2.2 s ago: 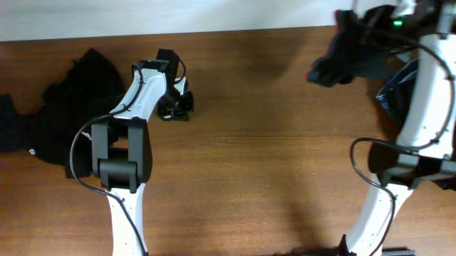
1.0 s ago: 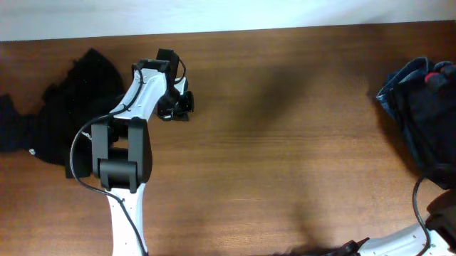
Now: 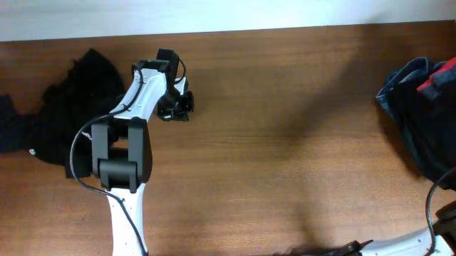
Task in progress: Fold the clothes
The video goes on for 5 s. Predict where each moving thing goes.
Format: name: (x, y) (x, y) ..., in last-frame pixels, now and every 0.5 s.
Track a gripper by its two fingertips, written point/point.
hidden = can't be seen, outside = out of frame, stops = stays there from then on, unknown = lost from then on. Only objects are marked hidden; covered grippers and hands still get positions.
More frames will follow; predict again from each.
dark shorts with red waistband: (445, 112) (440, 119) (439, 122) (437, 125) stops
robot's left gripper: (188, 120)/(188, 120) (188, 120)/(188, 120) (188, 120)/(188, 120) (188, 120)/(188, 120) (188, 120)/(188, 120) (188, 119)/(188, 119) (188, 119)/(188, 119) (188, 119)/(188, 119) (186, 118)/(187, 118) (161, 72)/(171, 71) (106, 35)/(151, 30)
robot's right gripper: outside outside outside outside outside outside (455, 117)/(455, 117) (453, 114)/(453, 115) outside (441, 27)/outside (338, 61)/(380, 65)

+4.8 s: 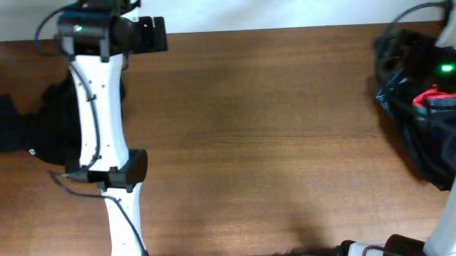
robot's left gripper: (121, 42)/(162, 37) (83, 29)/(134, 22) (73, 29)/(127, 21) stops
robot's right gripper: (374, 43)/(409, 52) (321, 85)/(367, 81) (320, 89)/(366, 85) (320, 91)/(366, 86) (354, 58)/(406, 58) (333, 114)/(375, 111) (324, 148)/(361, 144) (315, 156)/(351, 150) stops

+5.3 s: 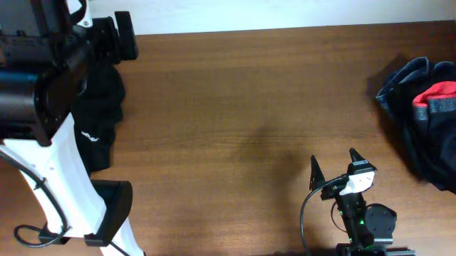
robot's left gripper: (73, 26)/(129, 24) (12, 46)/(86, 45) (19, 131)/(88, 130) (57, 143)/(112, 139) (101, 153)/(145, 152) (113, 159)/(154, 160) (119, 164)/(159, 166) stops

